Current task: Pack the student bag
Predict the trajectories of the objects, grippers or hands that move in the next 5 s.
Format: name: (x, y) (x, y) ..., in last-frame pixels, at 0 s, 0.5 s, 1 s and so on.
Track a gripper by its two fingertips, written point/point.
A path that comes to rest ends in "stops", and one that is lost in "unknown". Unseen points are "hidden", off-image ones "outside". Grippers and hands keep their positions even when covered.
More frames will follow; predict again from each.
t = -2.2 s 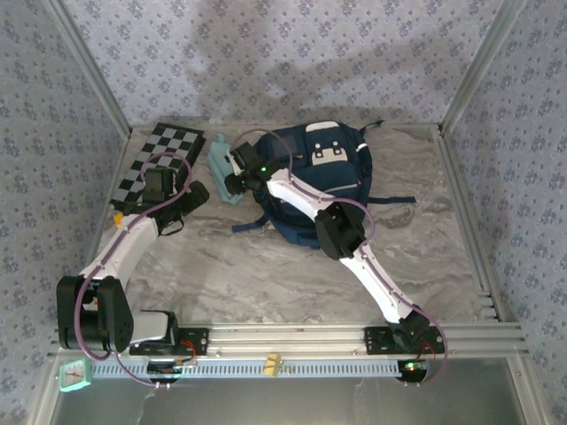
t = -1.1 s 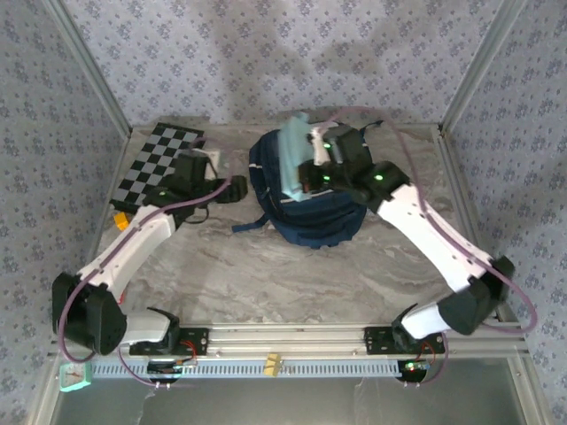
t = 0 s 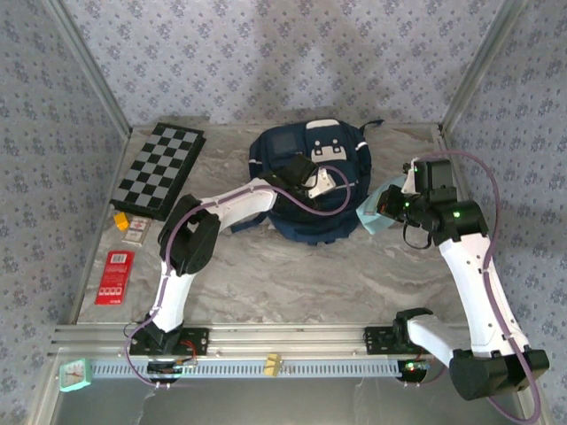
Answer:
light teal pencil case: (384, 204) (372, 209) (308, 196) (312, 196) (312, 190) (309, 188) (310, 189) hidden hidden hidden hidden
navy blue backpack: (312, 180) (313, 178) (307, 188) stops
robot's left gripper: (309, 196)/(314, 204) (306, 153)/(307, 153) (302, 149)/(302, 150) (299, 151)/(300, 151) (300, 154)/(300, 154) (297, 158)/(298, 158) (301, 177)/(312, 180) (234, 187)/(255, 177) (246, 197)/(257, 187) (259, 195)/(268, 187) (263, 196)/(267, 191)
robot's right gripper: (382, 202)/(382, 202) (369, 210)/(369, 210) (311, 202)/(311, 202) (311, 210)/(324, 203) (318, 214)/(318, 214) (308, 189)/(312, 188) (338, 200)/(353, 201) (318, 221)/(336, 223) (305, 218)/(323, 223) stops

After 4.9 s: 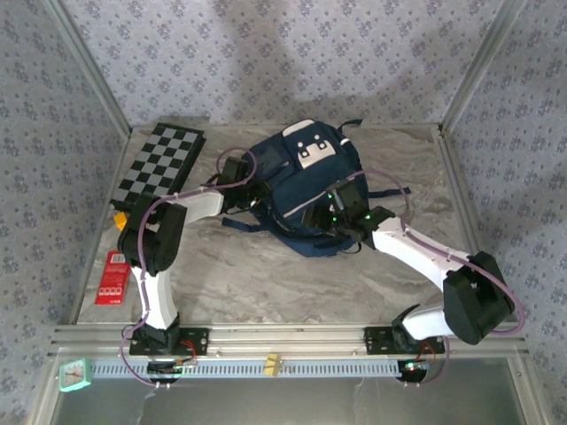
navy blue backpack: (306, 188) (309, 186) (304, 181) (301, 180) (298, 181) (296, 183) stops
robot's left gripper: (262, 197)/(267, 191) (267, 190)/(267, 189) (273, 196)/(273, 195) (272, 197)/(273, 197) (271, 199)/(271, 199) (266, 200)/(266, 199) stops
robot's right gripper: (308, 219)/(325, 225) (313, 214)/(330, 221) (325, 172)/(342, 178) (291, 202)/(310, 202) (281, 200)/(293, 202) (282, 200)/(291, 201) (286, 208)/(299, 210) (280, 200)/(294, 207) (281, 201)/(293, 211) (279, 202)/(290, 210) (290, 211)/(295, 213)

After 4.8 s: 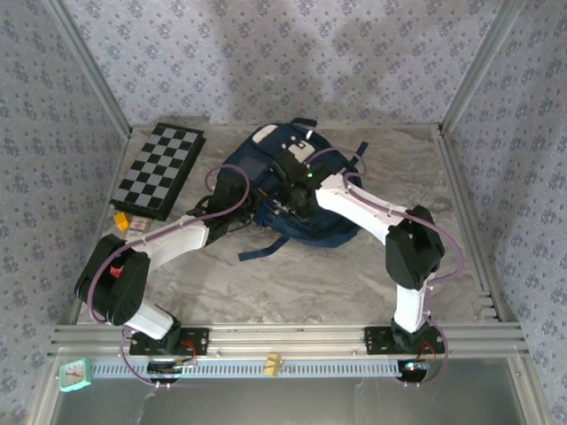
navy blue backpack: (293, 183) (293, 183) (294, 183) (294, 179) (294, 172) (293, 172) (291, 172) (291, 172) (291, 172) (278, 174) (278, 174)
robot's left gripper: (264, 197)/(264, 197) (265, 199)/(265, 198) (261, 198)/(261, 198) (253, 183)/(253, 182) (253, 165)/(253, 165) (252, 204)/(261, 191) (277, 208)/(282, 199) (280, 211)/(283, 203) (275, 202)/(275, 202) (242, 192)/(243, 192) (244, 192)/(245, 191)
robot's right gripper: (284, 206)/(291, 210) (292, 212)/(295, 213) (294, 221)/(295, 221) (312, 218)/(312, 218) (310, 217)/(310, 217) (302, 213)/(302, 213) (300, 213)/(300, 213) (300, 214)/(300, 214) (302, 214)/(302, 214) (308, 209)/(308, 209) (260, 222)/(271, 216)

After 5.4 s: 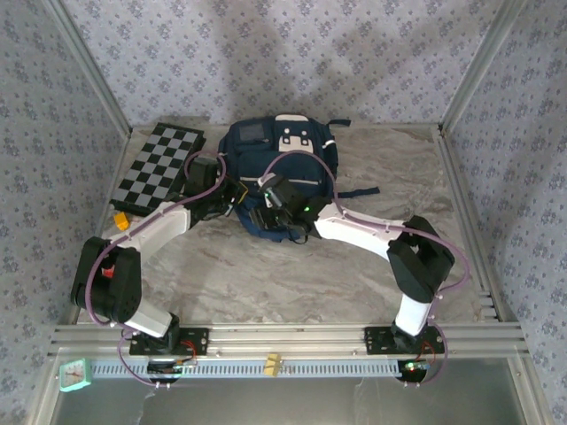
navy blue backpack: (278, 174) (278, 174) (278, 174) (281, 173) (285, 172) (288, 171) (293, 172) (291, 175) (288, 178) (283, 181) (274, 187)
robot's left gripper: (245, 192)/(245, 191) (246, 191)/(246, 191) (246, 191)/(246, 190) (246, 190)/(246, 190) (244, 188)/(245, 188) (242, 169)/(242, 169) (242, 201)/(251, 185) (265, 206)/(270, 194) (266, 196)/(266, 195) (246, 199)/(247, 198) (234, 201)/(234, 201)
robot's right gripper: (257, 213)/(273, 206) (260, 215)/(276, 209) (259, 213)/(268, 209) (264, 210)/(266, 209) (288, 210)/(288, 210) (285, 210)/(285, 210) (276, 214)/(277, 214) (276, 215)/(276, 215) (286, 215)/(286, 215) (312, 208)/(312, 208) (317, 199)/(317, 199)

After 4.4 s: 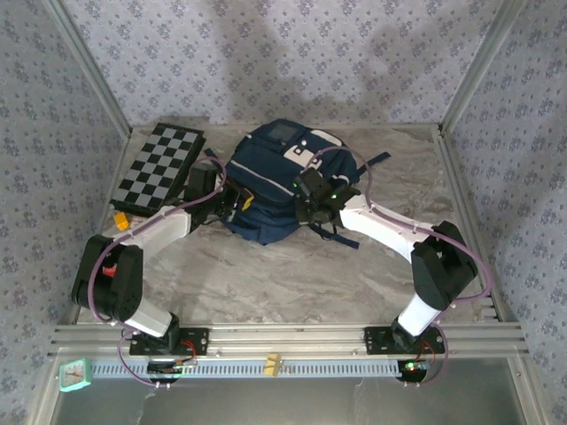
navy blue backpack: (285, 180) (276, 186) (272, 188) (271, 188) (271, 186) (271, 185) (274, 182) (282, 182) stops
robot's left gripper: (250, 198)/(250, 198) (235, 202)/(235, 201) (221, 204)/(227, 196) (236, 208)/(250, 198) (241, 197)/(255, 187) (240, 197)/(255, 187) (241, 193)/(256, 184) (236, 184)/(263, 174) (247, 209)/(278, 203) (251, 204)/(281, 194) (251, 204)/(268, 198)
robot's right gripper: (309, 211)/(309, 211) (319, 199)/(319, 199) (308, 193)/(326, 195) (292, 187)/(304, 190) (292, 187)/(300, 190) (286, 187)/(295, 193) (290, 185)/(291, 186) (293, 184)/(293, 184) (291, 183)/(291, 183) stops

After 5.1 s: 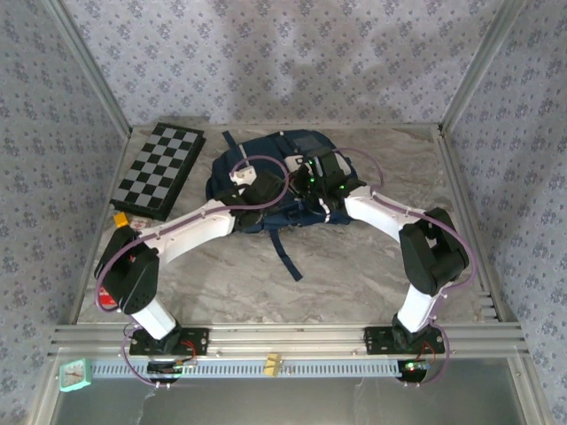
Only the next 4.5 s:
navy blue backpack: (281, 182) (281, 181) (286, 176) (286, 176) (287, 176) (287, 176) (285, 177) (281, 178) (293, 178) (298, 177)
robot's left gripper: (252, 204)/(266, 197) (251, 204)/(266, 197) (255, 197)/(269, 189) (262, 190)/(264, 189) (242, 195)/(251, 190) (255, 196)/(269, 190) (256, 193)/(262, 191) (251, 193)/(252, 193) (236, 208)/(236, 208) (252, 198)/(266, 197)
robot's right gripper: (287, 182)/(287, 182) (287, 182)/(288, 182) (289, 178)/(289, 178) (288, 177)/(288, 178) (286, 178)/(287, 179) (286, 178)/(286, 178) (284, 177)/(284, 178) (283, 179)/(283, 179) (303, 178)/(303, 178) (308, 175)/(308, 175)

